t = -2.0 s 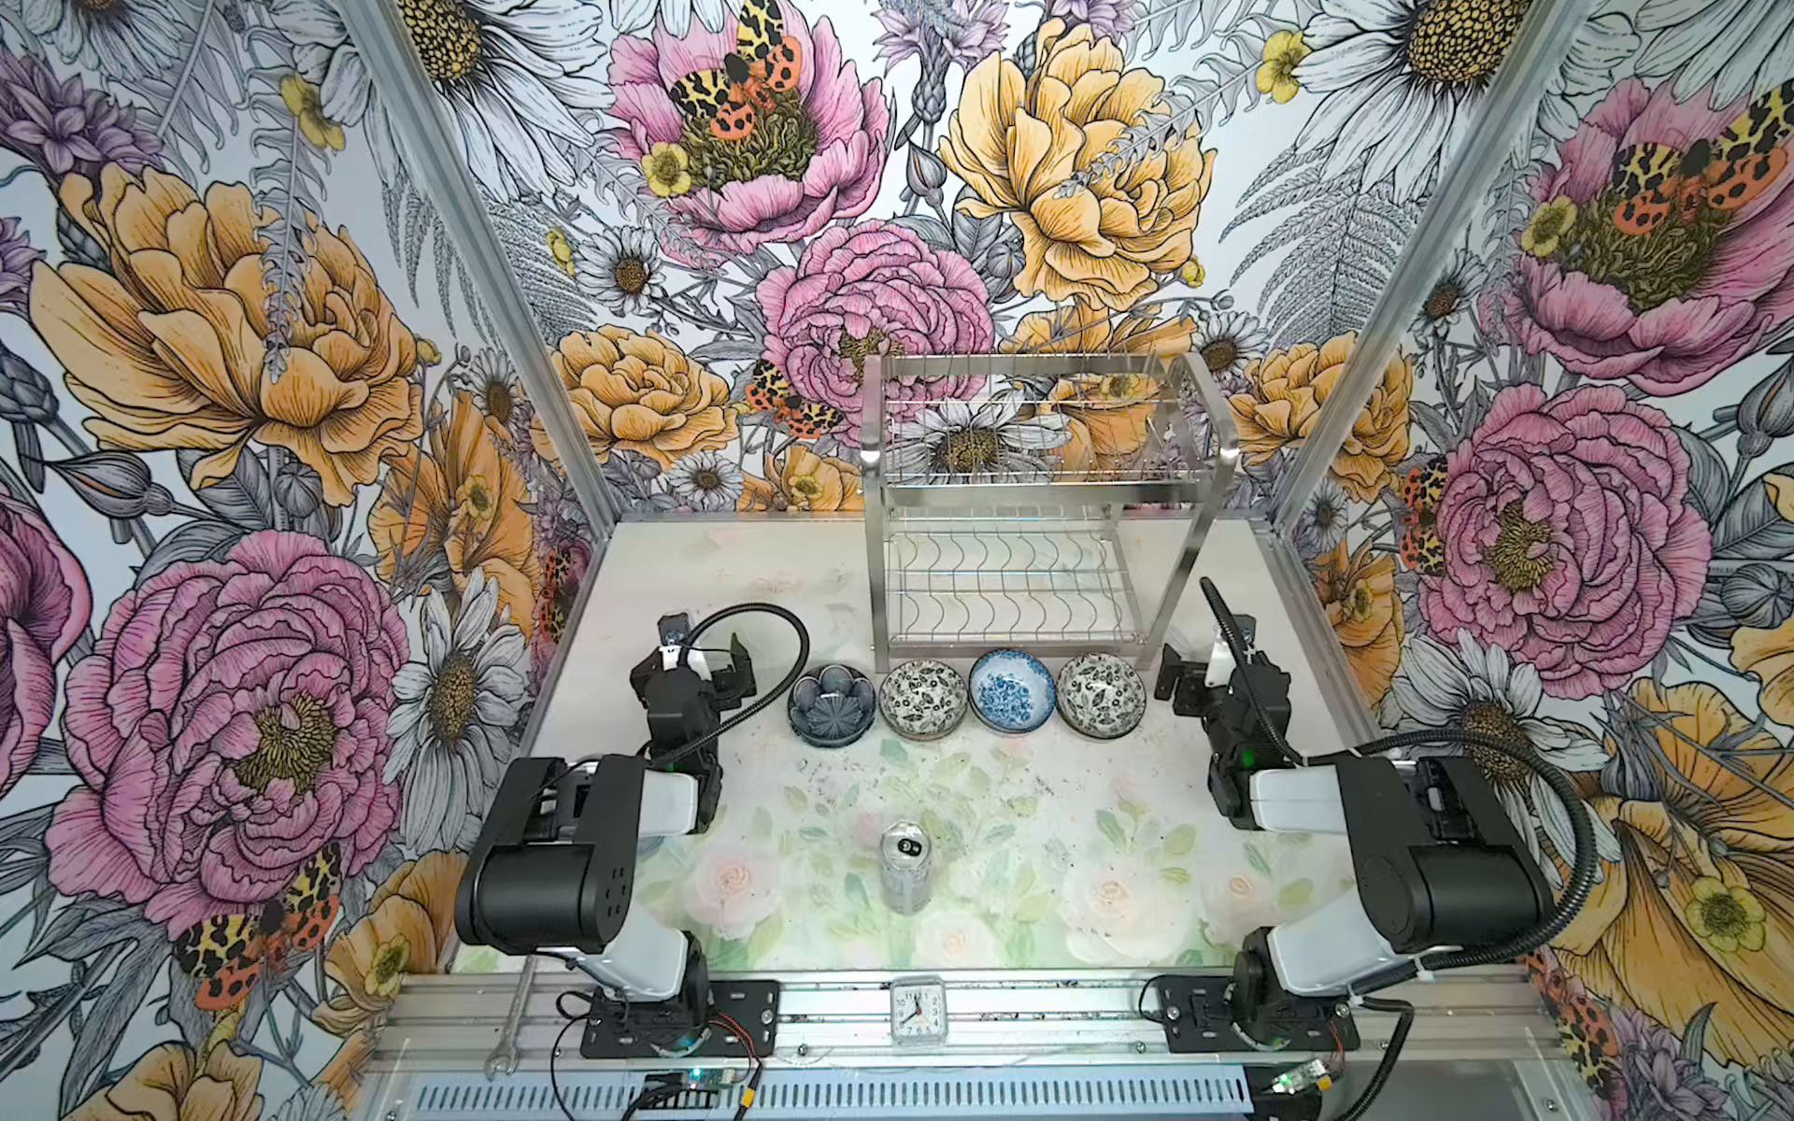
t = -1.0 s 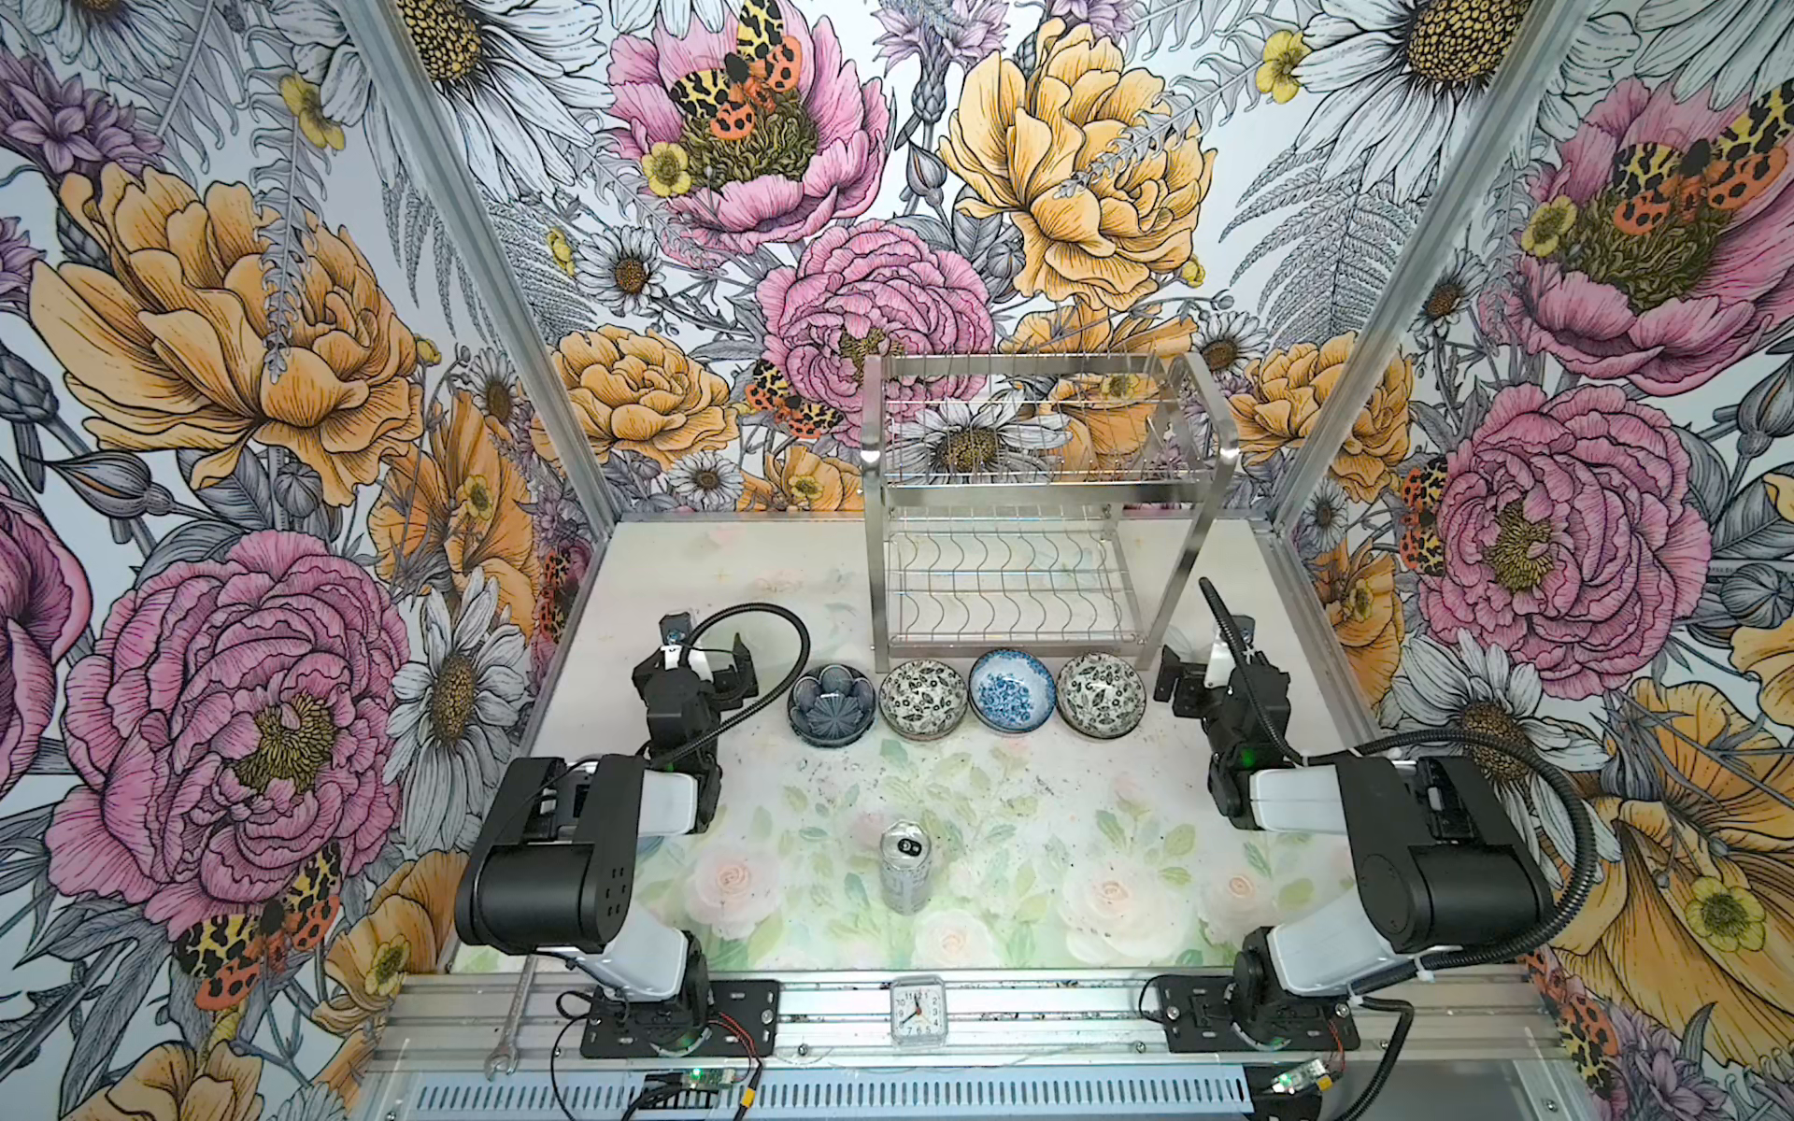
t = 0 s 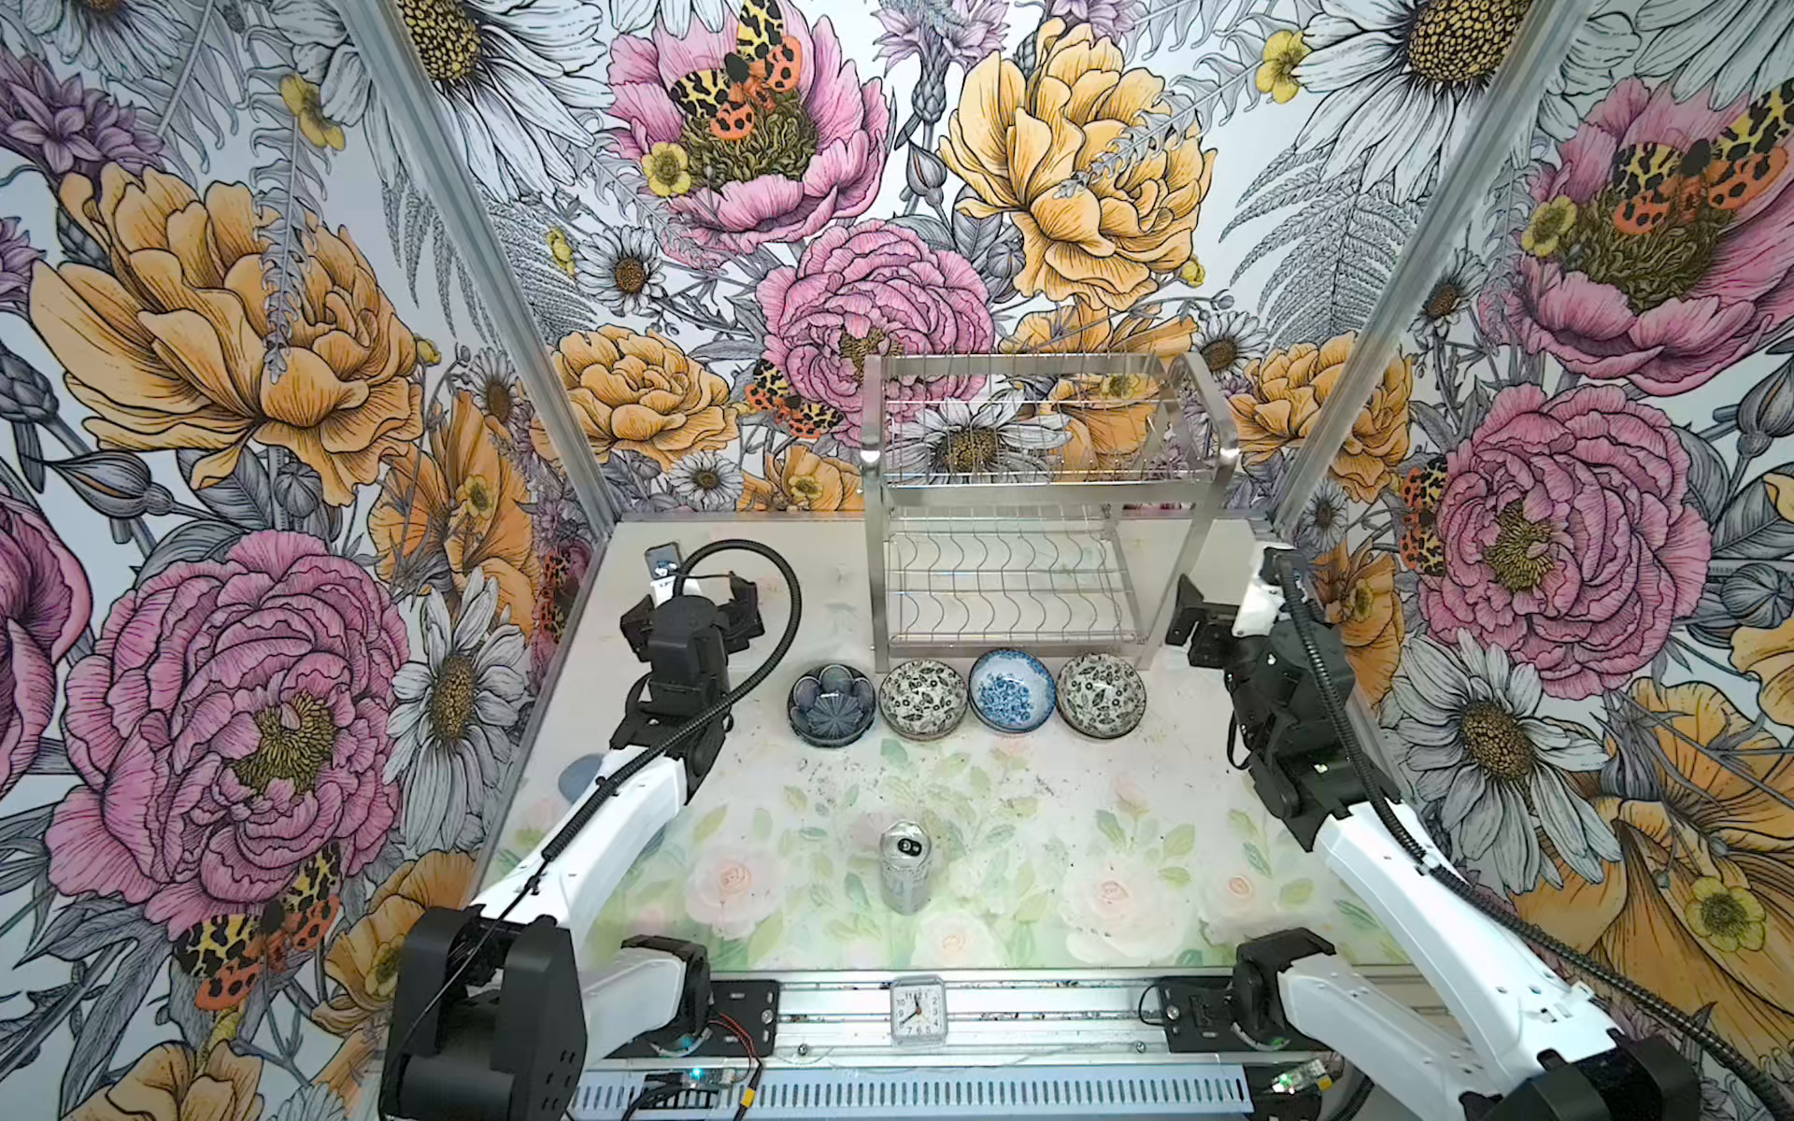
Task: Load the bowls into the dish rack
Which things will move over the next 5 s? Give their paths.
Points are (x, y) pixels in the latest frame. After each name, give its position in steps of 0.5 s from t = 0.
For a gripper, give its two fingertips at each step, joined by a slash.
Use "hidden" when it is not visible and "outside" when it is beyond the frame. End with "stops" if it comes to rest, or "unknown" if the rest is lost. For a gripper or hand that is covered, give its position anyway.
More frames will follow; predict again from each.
left gripper: (656, 586)/(740, 577) (745, 638)/(808, 625) (776, 698)/(818, 685) (790, 716)/(821, 705) (794, 720)/(822, 709) (796, 717)/(824, 706) (795, 716)/(824, 705) (792, 710)/(820, 701) stops
right gripper: (1183, 580)/(1259, 586) (1067, 614)/(1125, 612) (1050, 623)/(1106, 620) stops

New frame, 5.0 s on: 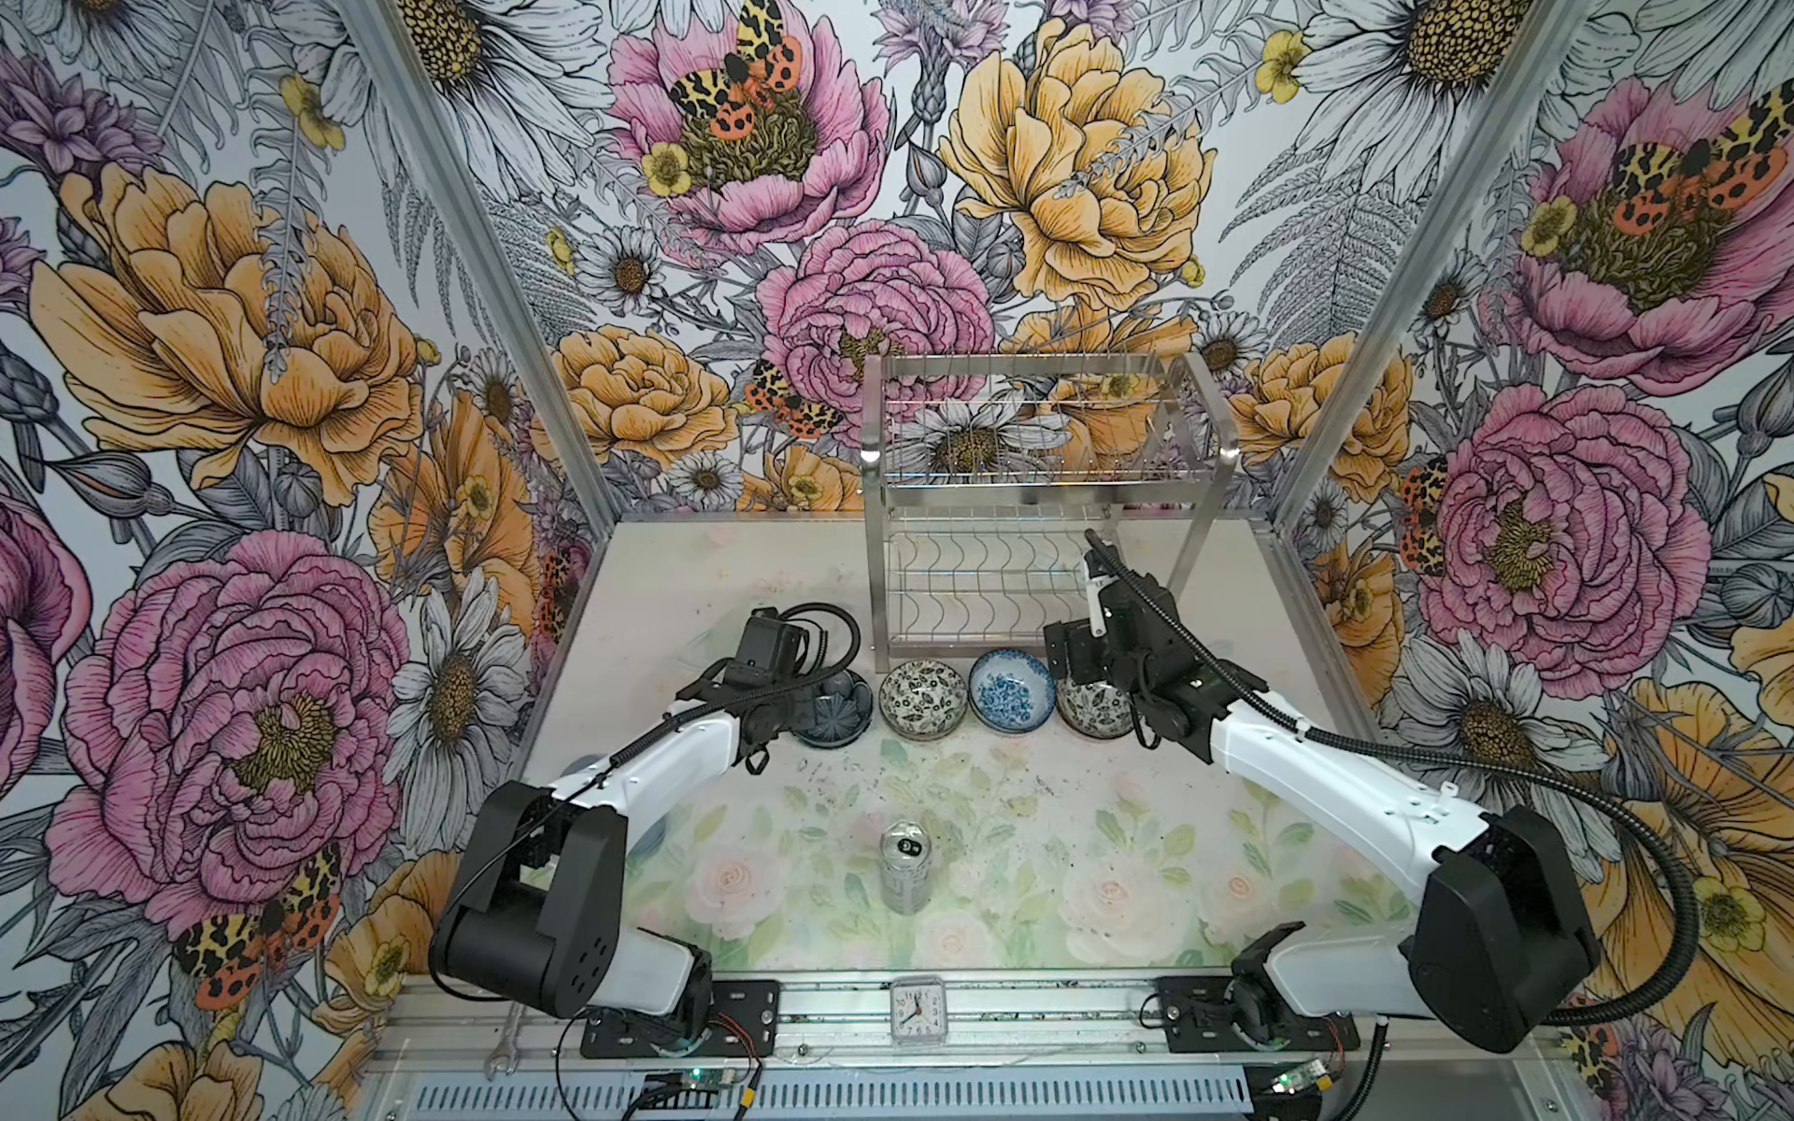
dark blue patterned bowl: (833, 703) (833, 703) (831, 702) (831, 687) (869, 655) (941, 645) (970, 638) (984, 644) (1030, 649) (1056, 626) (1068, 592)
left gripper: (790, 712)/(807, 703) (792, 712)/(807, 703) (792, 711)/(806, 702) (791, 695)/(805, 688) (828, 665)/(842, 660) (896, 658)/(910, 653) (926, 650)/(939, 646) (938, 656)/(954, 653) (884, 657)/(921, 648) (818, 650)/(863, 638) (805, 643)/(850, 630)
right gripper: (1046, 628)/(1102, 622) (1046, 628)/(1102, 622) (1046, 628)/(1102, 622) (1045, 627)/(1100, 621) (1033, 624)/(1083, 622) (1012, 626)/(1052, 631) (1005, 639)/(1038, 639) (1014, 654)/(1032, 656) (1053, 667)/(1069, 666) (1064, 636)/(1081, 631) (1067, 583)/(1084, 577)

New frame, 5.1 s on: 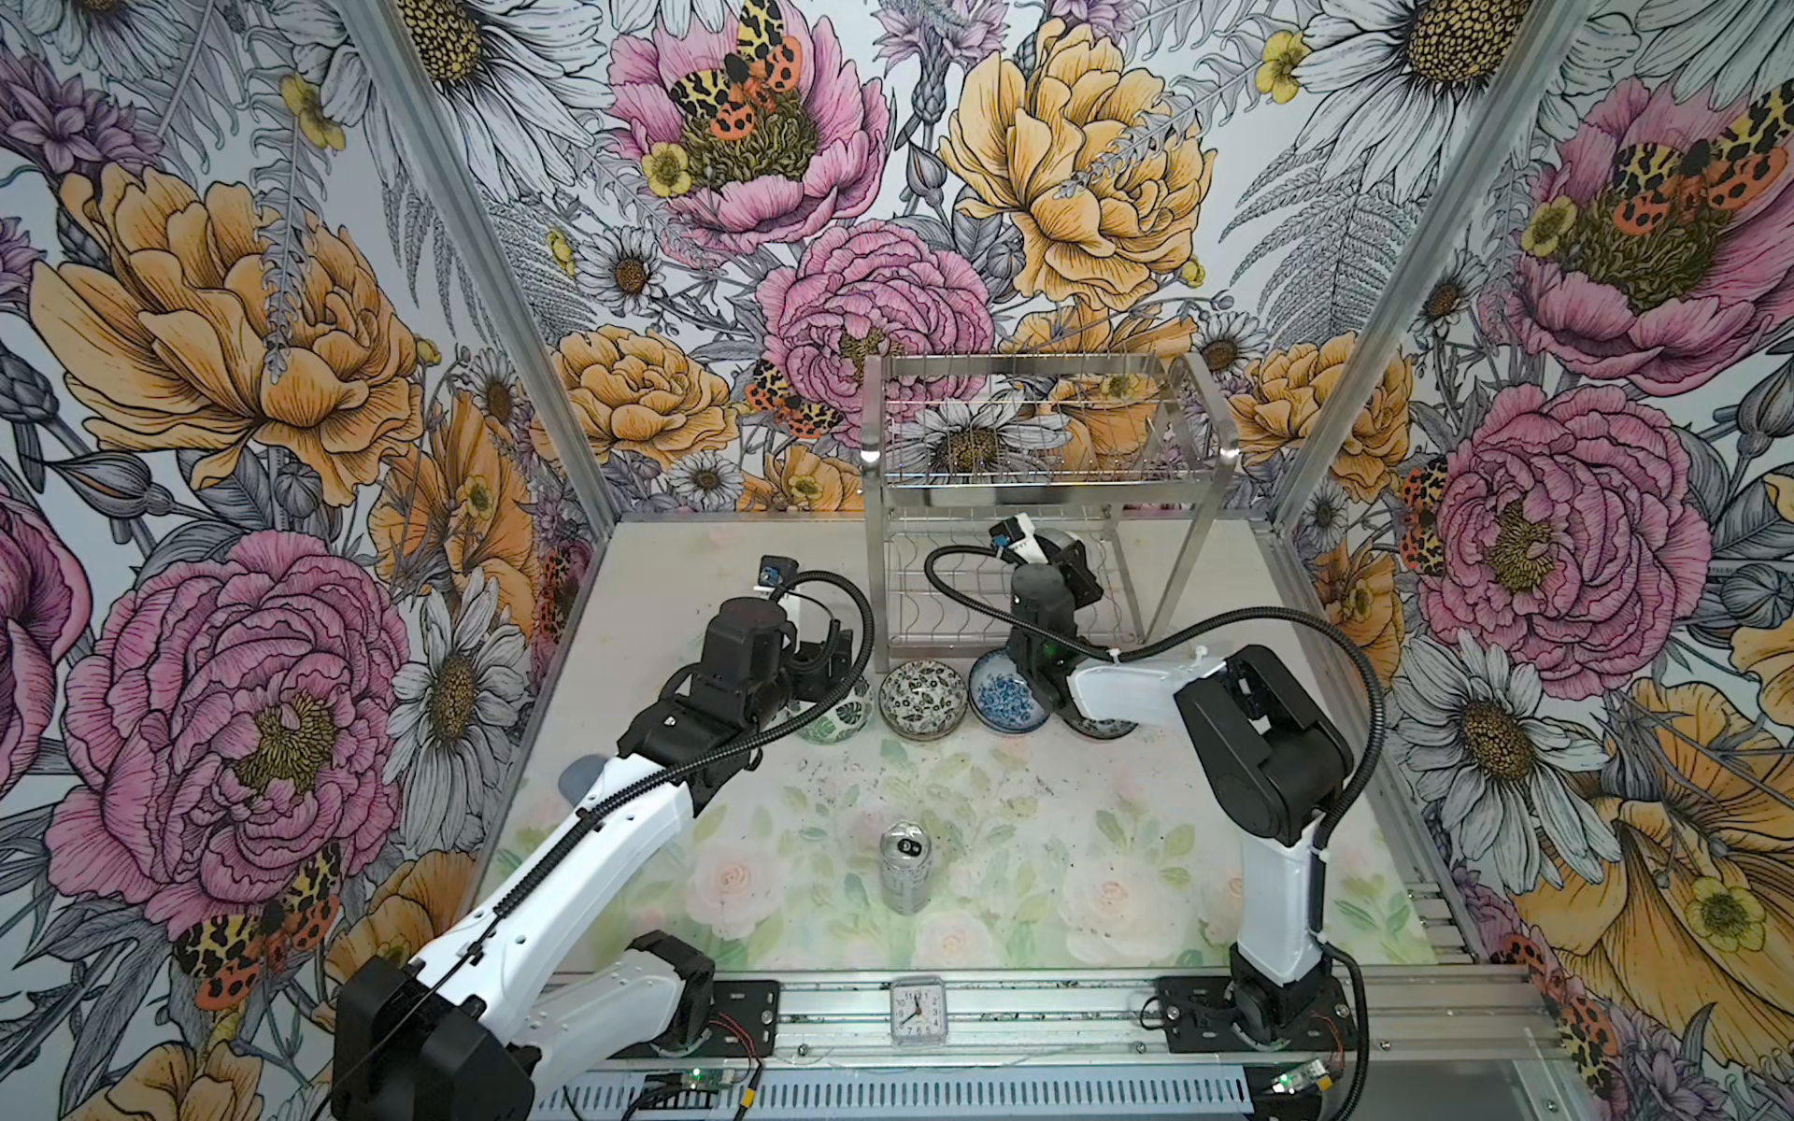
dark blue patterned bowl: (1071, 583) (1075, 550) (1084, 535) stops
left gripper: (802, 642)/(847, 628) (795, 635)/(837, 621) (792, 632)/(833, 618) (790, 631)/(830, 617) (790, 631)/(830, 617) (790, 631)/(830, 617) (792, 635)/(832, 621) (804, 652)/(843, 638) (846, 687)/(879, 673) (880, 714)/(908, 700) (880, 713)/(907, 701)
right gripper: (1068, 569)/(1085, 563) (1074, 539)/(1090, 535) (1084, 524)/(1101, 521) (1086, 525)/(1104, 522) (1083, 527)/(1107, 523) (1081, 526)/(1122, 520) (1072, 543)/(1138, 532) (1047, 583)/(1131, 562) (1054, 600)/(1124, 585) (1060, 614)/(1118, 603) (1061, 617)/(1120, 605)

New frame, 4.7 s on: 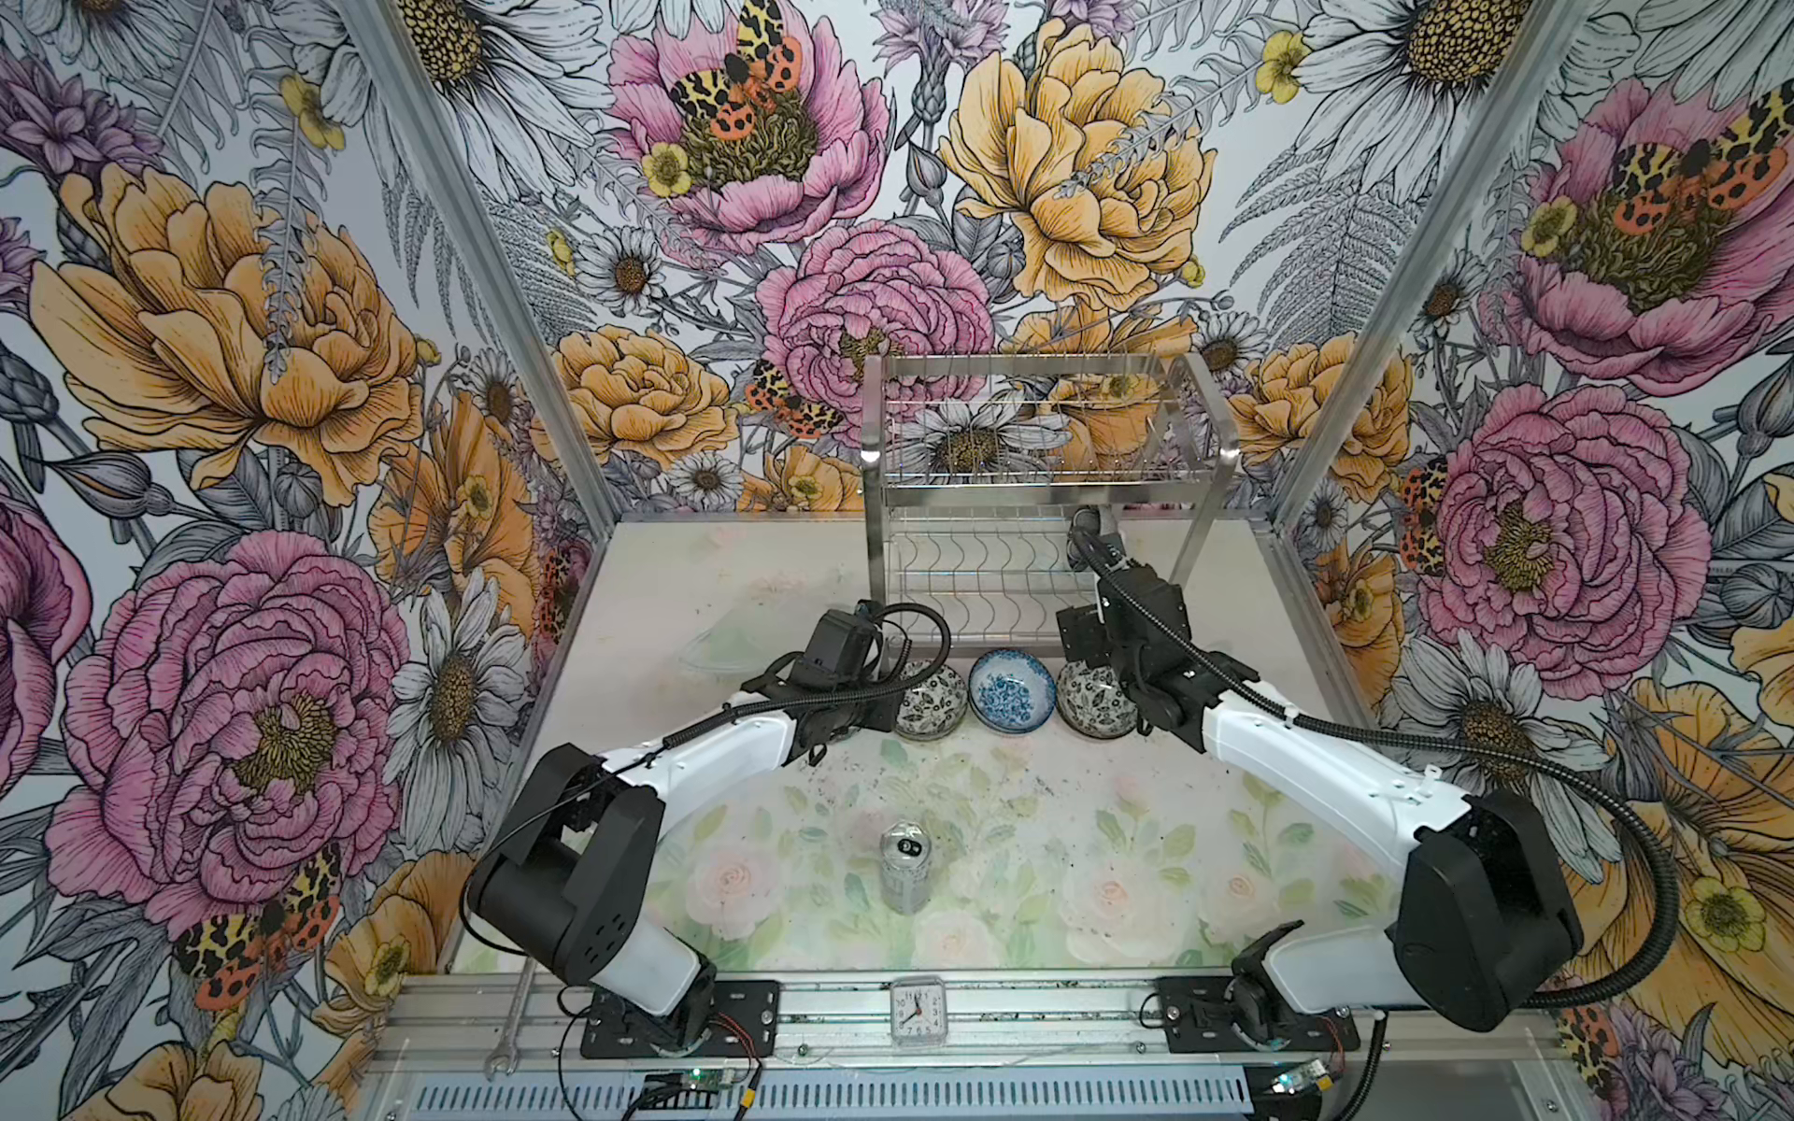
black and white leaf-patterned bowl: (922, 698) (922, 698) (922, 698) (924, 700) (925, 701) (925, 701) (925, 701) (923, 701) (929, 667) (959, 643) (987, 642)
left gripper: (880, 712)/(908, 698) (880, 714)/(906, 702) (880, 712)/(905, 701) (882, 705)/(908, 694) (883, 703)/(906, 692) (887, 707)/(909, 698) (889, 706)/(905, 698) (887, 702)/(901, 696) (889, 672)/(903, 666) (915, 653)/(929, 647) (943, 652)/(957, 646)
right gripper: (1060, 614)/(1118, 603) (1062, 618)/(1121, 607) (1062, 619)/(1121, 608) (1062, 619)/(1121, 608) (1062, 619)/(1121, 608) (1064, 619)/(1123, 608) (1068, 619)/(1124, 608) (1068, 619)/(1124, 610) (1055, 618)/(1107, 614) (1019, 620)/(1059, 625) (1009, 633)/(1034, 640)

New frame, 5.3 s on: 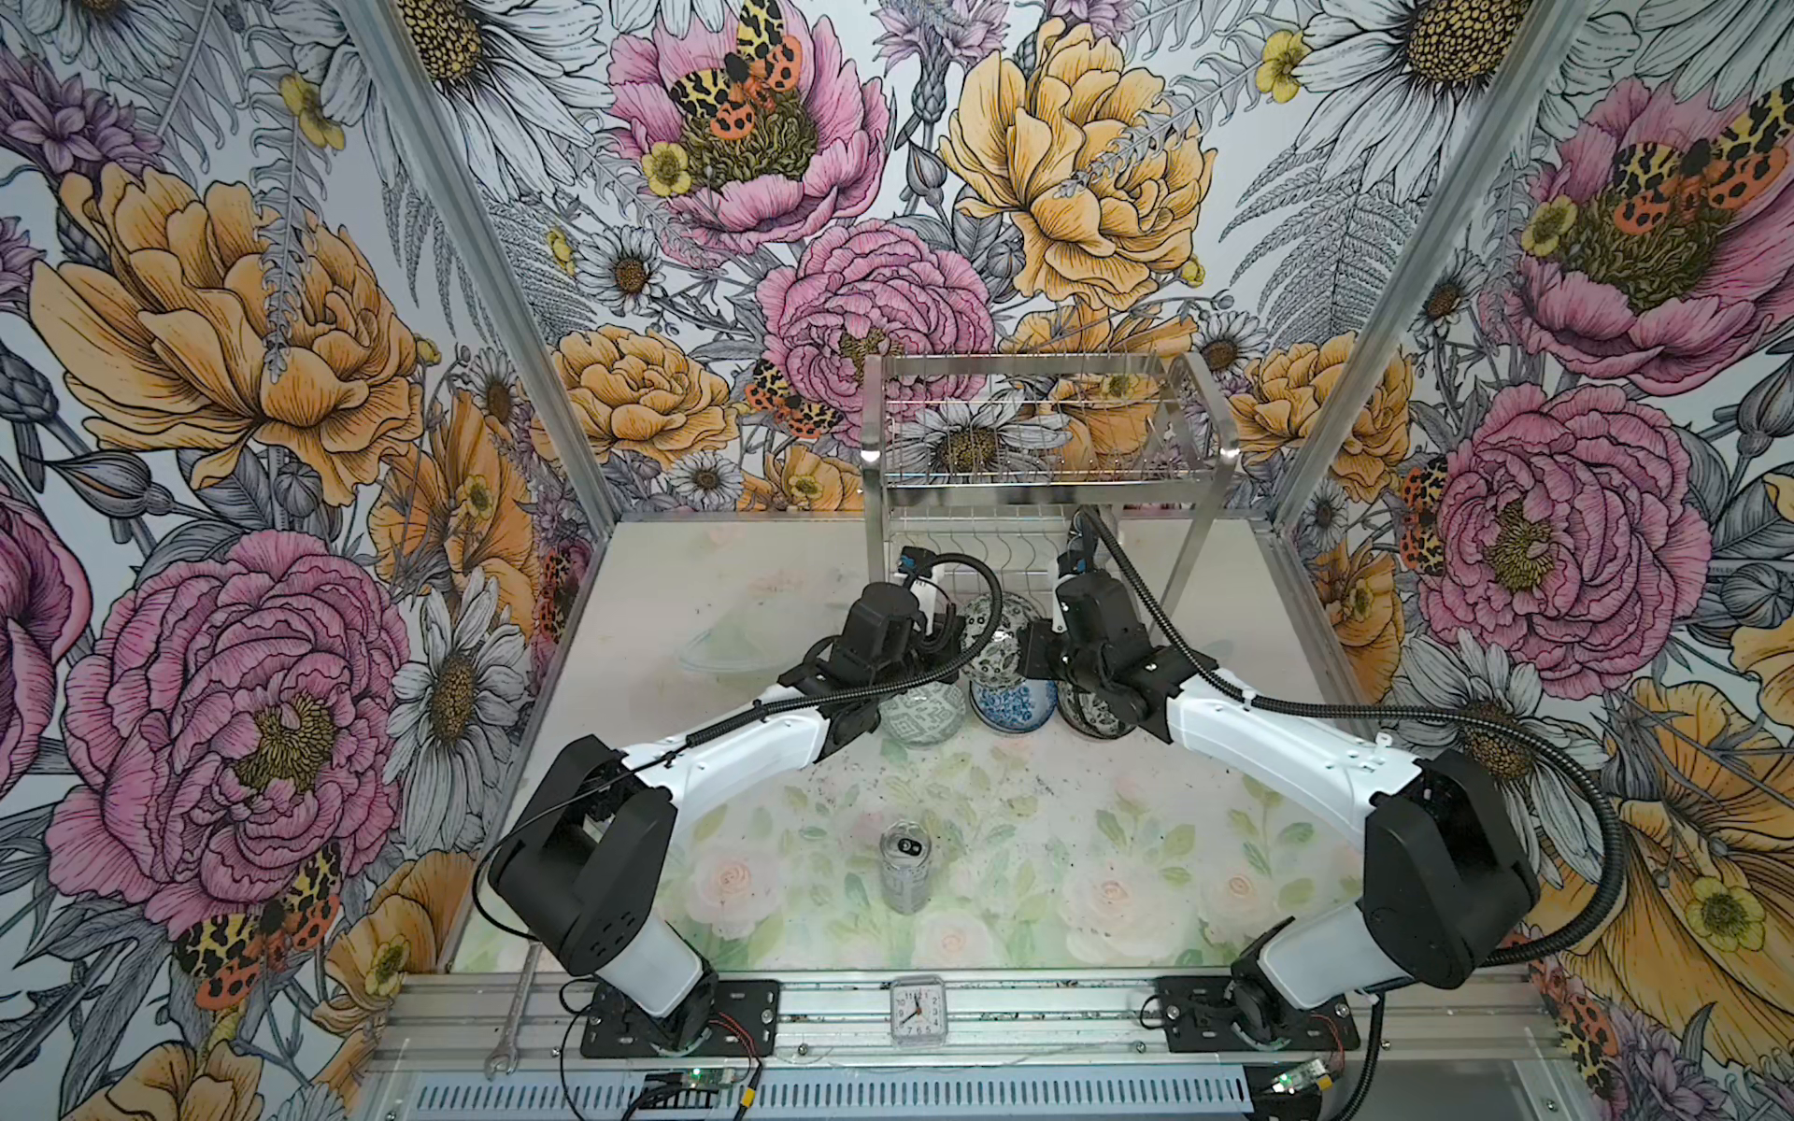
black and white leaf-patterned bowl: (1001, 642) (1035, 637) (1088, 637) (1095, 613) (1095, 602) (1093, 600) (1094, 599) (1096, 597) hidden hidden hidden
left gripper: (956, 650)/(970, 645) (916, 643)/(942, 629) (845, 633)/(879, 613) (825, 631)/(860, 611) (817, 632)/(854, 612) (816, 633)/(852, 614) (817, 633)/(853, 614) (818, 633)/(855, 614) (826, 632)/(861, 612) (834, 630)/(869, 610) (843, 628)/(876, 608)
right gripper: (1018, 645)/(1034, 650) (1048, 638)/(1063, 638) (1088, 623)/(1105, 618) (1095, 597)/(1112, 592) (1093, 589)/(1110, 583) (1090, 589)/(1107, 583) (1090, 586)/(1112, 580) (1090, 583)/(1121, 575) (1081, 581)/(1129, 566) (1070, 579)/(1139, 557) (1058, 578)/(1148, 548)

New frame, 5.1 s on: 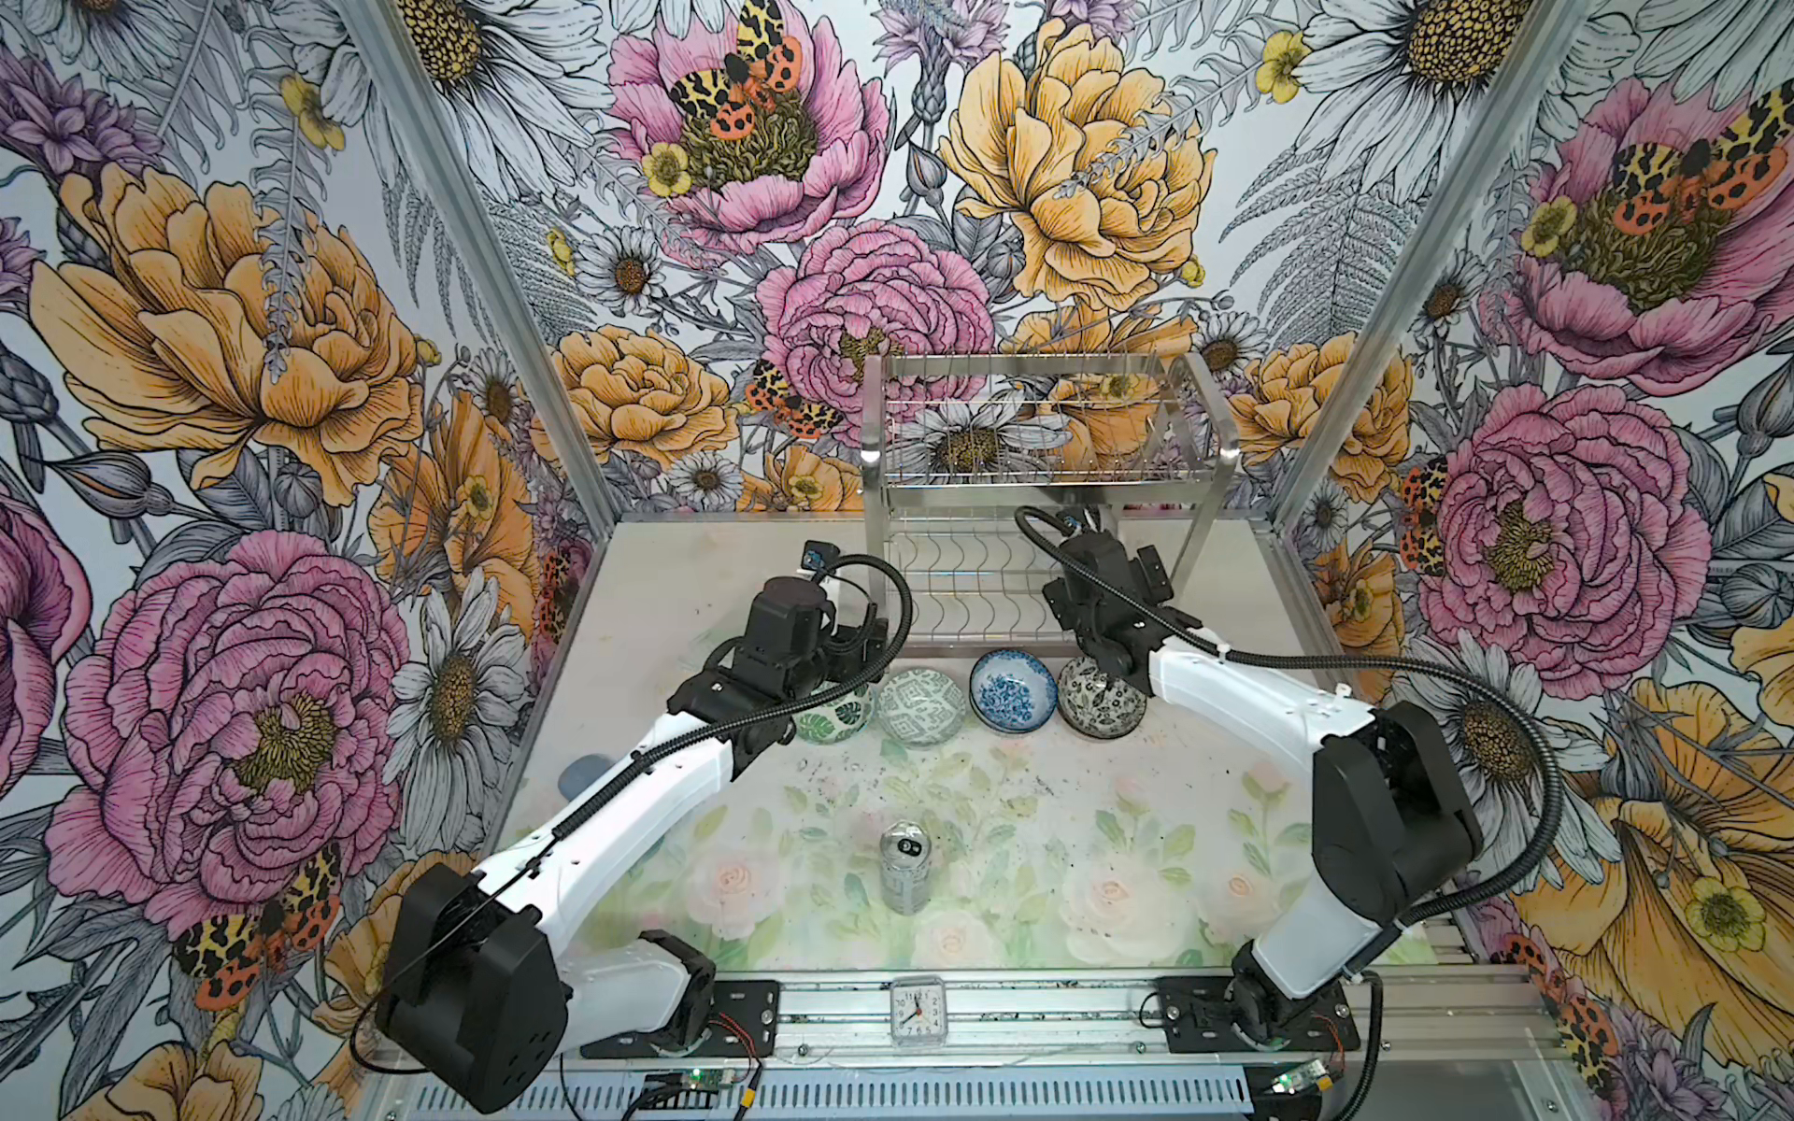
blue and white floral bowl: (1012, 689) (1012, 689) (1012, 689) (1012, 689) (1012, 689) (1012, 689) (1011, 687) (1009, 671) (1015, 636) (1020, 619) (1020, 619)
left gripper: (844, 628)/(877, 608) (918, 661)/(950, 638) (966, 680)/(995, 655) (972, 694)/(1000, 673) (971, 695)/(997, 680) (974, 692)/(995, 681) (974, 689)/(993, 679) (971, 674)/(987, 666) (975, 643)/(989, 637) (978, 628)/(992, 622) (978, 628)/(992, 622)
right gripper: (1057, 577)/(1149, 546) (1071, 608)/(1141, 592) (1093, 619)/(1149, 610) (1099, 622)/(1155, 614) (1100, 624)/(1156, 615) (1103, 626)/(1159, 618) (1106, 628)/(1162, 620) (1102, 628)/(1155, 624) (1066, 625)/(1106, 627) (1042, 620)/(1070, 626) (1040, 617)/(1060, 622)

